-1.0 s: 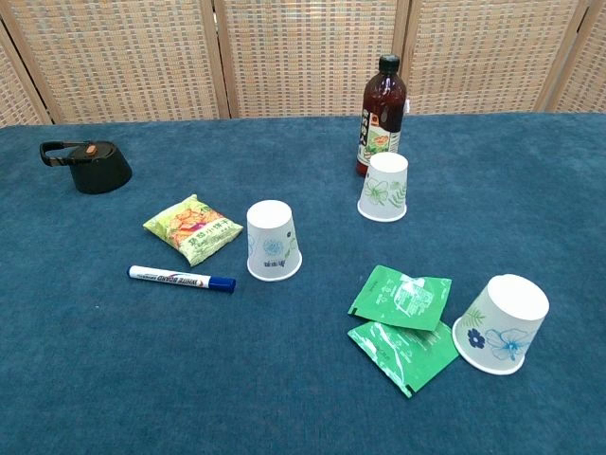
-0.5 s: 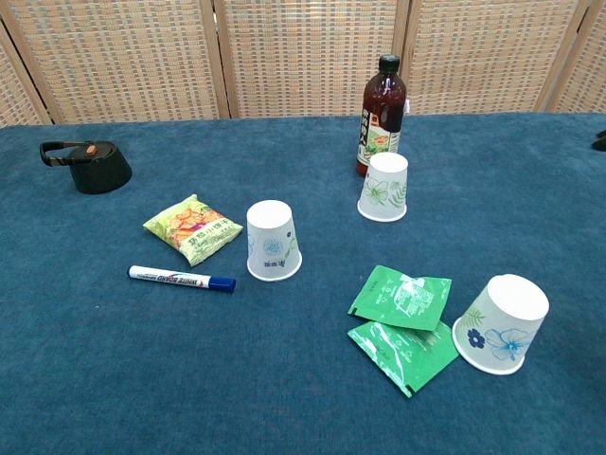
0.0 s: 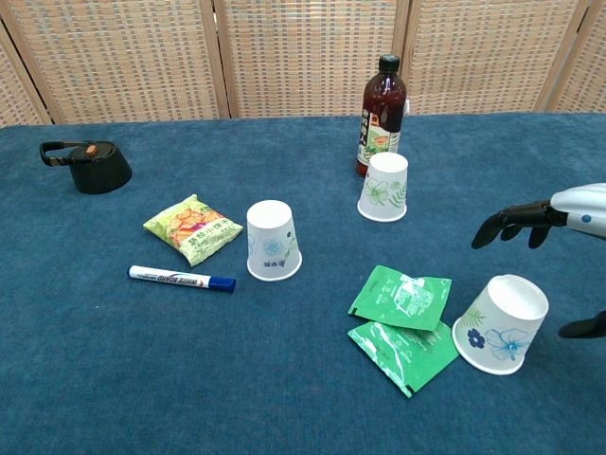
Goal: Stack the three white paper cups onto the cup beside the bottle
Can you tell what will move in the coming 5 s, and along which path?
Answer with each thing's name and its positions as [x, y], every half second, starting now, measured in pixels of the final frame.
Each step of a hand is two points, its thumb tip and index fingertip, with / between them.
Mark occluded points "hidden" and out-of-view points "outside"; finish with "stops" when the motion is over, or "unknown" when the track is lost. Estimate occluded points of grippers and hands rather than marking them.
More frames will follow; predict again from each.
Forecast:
white paper cup with large blue flowers: [499, 324] [496, 320] [481, 286] [429, 169] [399, 142] [391, 150] [393, 162] [395, 161] [394, 165] [385, 179] [385, 179]
right robot hand: [561, 333]/[474, 246] [522, 319]/[474, 276] [502, 280]/[462, 243] [443, 160]/[411, 129] [403, 132]/[380, 110] [402, 137]/[359, 81] [452, 139]/[394, 55] [502, 154]/[448, 101] [466, 157]/[428, 132] [443, 153]/[403, 119] [506, 154]/[453, 63]

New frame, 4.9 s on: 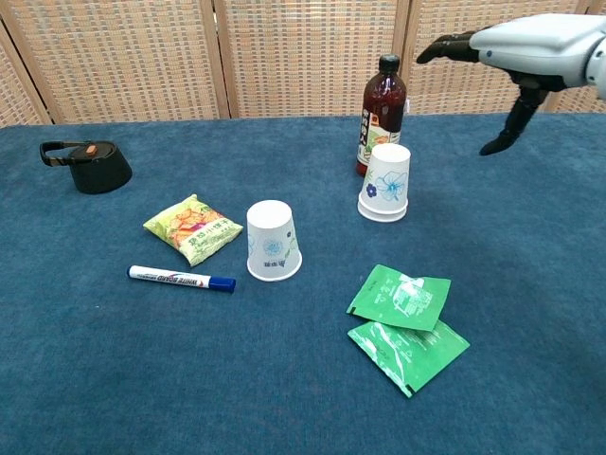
white paper cup with pale flowers and lettering: [273, 241] [273, 241] [273, 241] [273, 241] [286, 222] [334, 155] [377, 126] [383, 155] [386, 173] stops
left robot hand: outside outside [199, 227]/[260, 158] [233, 233]/[286, 180] [272, 220]/[301, 185] [323, 151]/[347, 114] [374, 115]/[392, 77] [389, 117]/[421, 54] [380, 103]/[419, 24] [236, 96]/[252, 0] [62, 117]/[44, 1]
right robot hand: [481, 153]/[419, 62] [604, 161]/[592, 71] outside outside outside outside outside outside outside outside outside

